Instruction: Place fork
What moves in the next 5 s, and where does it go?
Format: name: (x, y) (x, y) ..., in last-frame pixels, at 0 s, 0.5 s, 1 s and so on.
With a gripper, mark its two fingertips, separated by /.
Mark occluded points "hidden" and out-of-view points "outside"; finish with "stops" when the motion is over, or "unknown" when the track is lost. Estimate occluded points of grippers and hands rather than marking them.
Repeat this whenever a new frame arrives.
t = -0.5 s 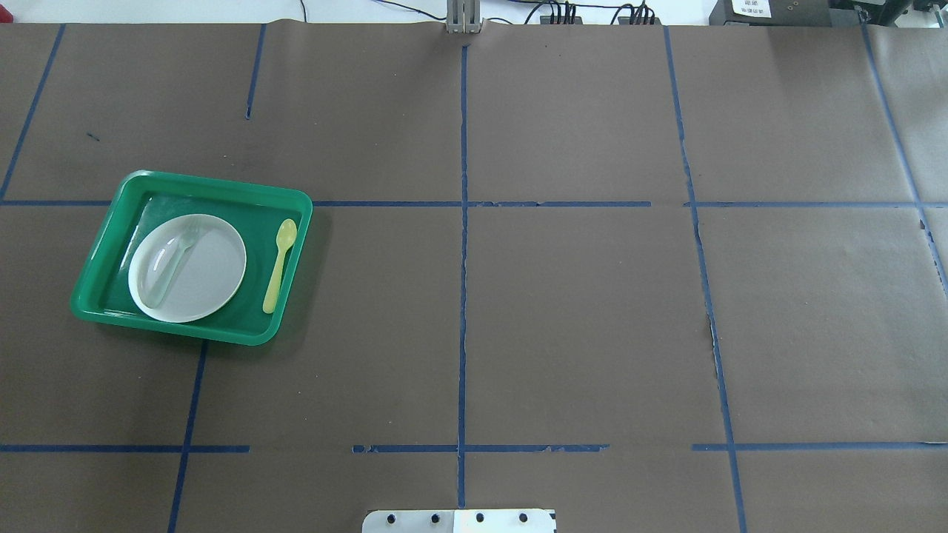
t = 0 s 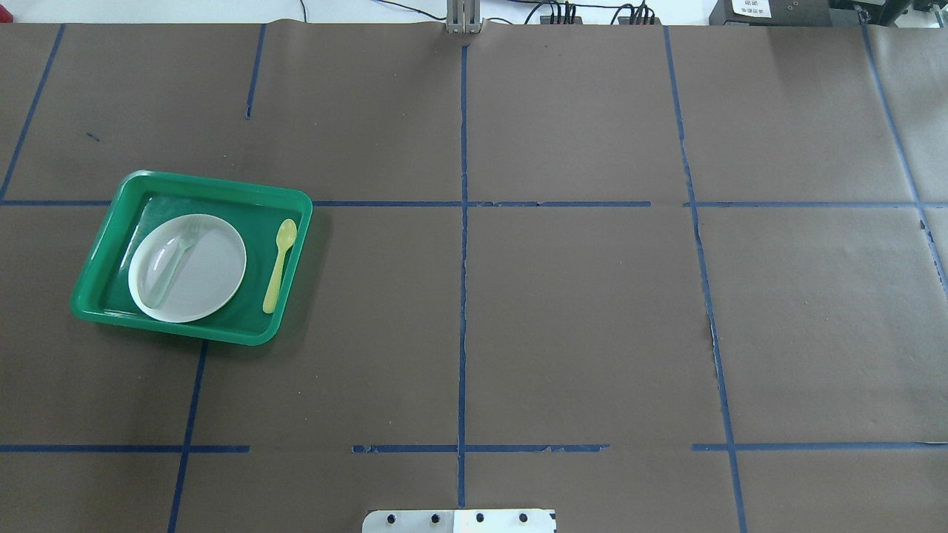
pale translucent plastic fork: (173, 265) (173, 265) (173, 265) (173, 265) (173, 265) (173, 265) (173, 265) (176, 265) (170, 255) (157, 239) (142, 227)
robot's left gripper: outside outside outside (37, 207)/(91, 220) (118, 240)/(168, 251) (142, 262)/(190, 274) (145, 271)/(191, 282) (154, 275)/(184, 282) (165, 277)/(176, 280) (165, 275)/(170, 276) (139, 250)/(145, 251)

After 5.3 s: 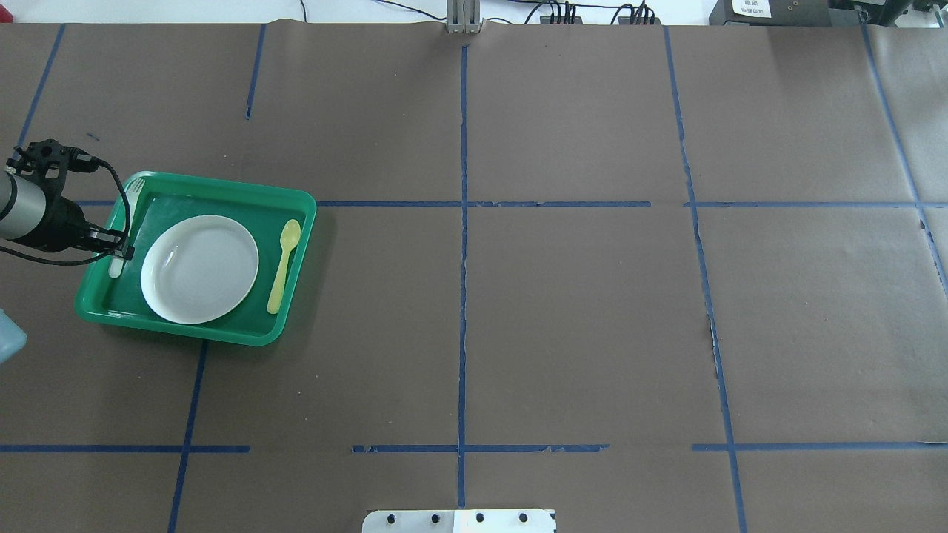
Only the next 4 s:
pale translucent plastic fork: (126, 227) (129, 232) (148, 242) stops
robot's left gripper: (123, 252)/(129, 252) (121, 257)/(127, 258) (109, 255)/(137, 260) (79, 241)/(130, 249) outside/(36, 214) outside outside outside outside

